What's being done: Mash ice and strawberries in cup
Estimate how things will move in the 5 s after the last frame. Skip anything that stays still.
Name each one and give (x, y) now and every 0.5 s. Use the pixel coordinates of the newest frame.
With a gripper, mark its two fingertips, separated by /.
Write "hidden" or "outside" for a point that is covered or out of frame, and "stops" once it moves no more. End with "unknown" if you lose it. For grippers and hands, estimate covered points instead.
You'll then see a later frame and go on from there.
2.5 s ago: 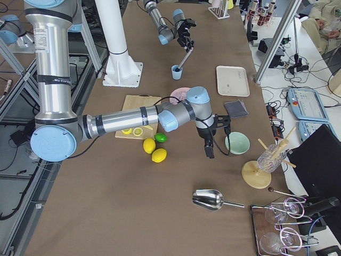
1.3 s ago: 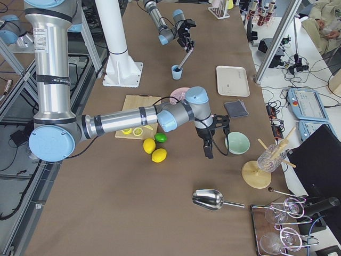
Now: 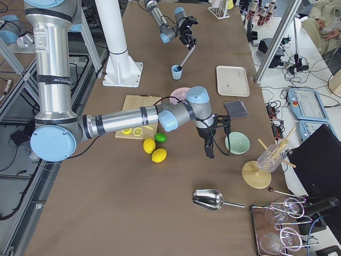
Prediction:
steel muddler with black tip: (186, 58) (186, 57) (185, 56) (191, 48) (202, 32) (208, 17) (211, 6) (210, 3) (208, 1) (206, 1) (204, 2)
robot's left gripper: (193, 51)/(190, 51) (192, 53)/(189, 53) (191, 53)/(188, 53) (197, 43)/(194, 42) (214, 25)/(212, 24) (224, 6)/(223, 5) outside outside outside outside outside
robot's right gripper: (212, 143)/(212, 157) (212, 144)/(211, 158) (211, 144)/(211, 159) (211, 143)/(211, 158) (212, 141)/(212, 156) (213, 139)/(213, 153) (214, 134)/(214, 149) (213, 131)/(215, 145) stops

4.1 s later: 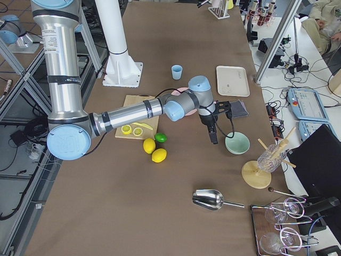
steel muddler with black tip: (208, 1) (205, 2) (203, 3) (202, 3) (202, 4) (201, 6) (199, 9) (196, 12) (194, 14) stops
robot's left gripper: outside outside outside (209, 0)/(209, 1) (209, 1)/(209, 2) (208, 4)/(208, 5) (207, 6)/(207, 7) (203, 11)/(203, 12) (201, 14)/(201, 16) stops

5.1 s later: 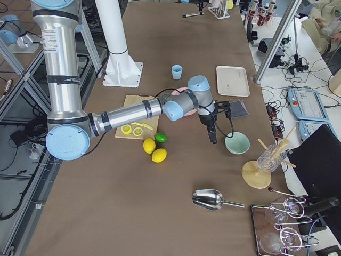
robot's left gripper: (200, 15)/(200, 16) (200, 15)/(199, 16) (200, 14)/(200, 16) (205, 8)/(205, 13) (214, 1)/(213, 6) outside/(221, 3) outside/(225, 1) outside outside outside outside
robot's right gripper: (213, 130)/(215, 143) (213, 129)/(215, 142) (213, 129)/(216, 142) (214, 128)/(216, 141) (213, 129)/(215, 143) (211, 134)/(213, 148) (211, 143)/(213, 159) (209, 149)/(210, 165) (208, 150)/(208, 167) (206, 150)/(207, 167) (205, 152)/(205, 168)

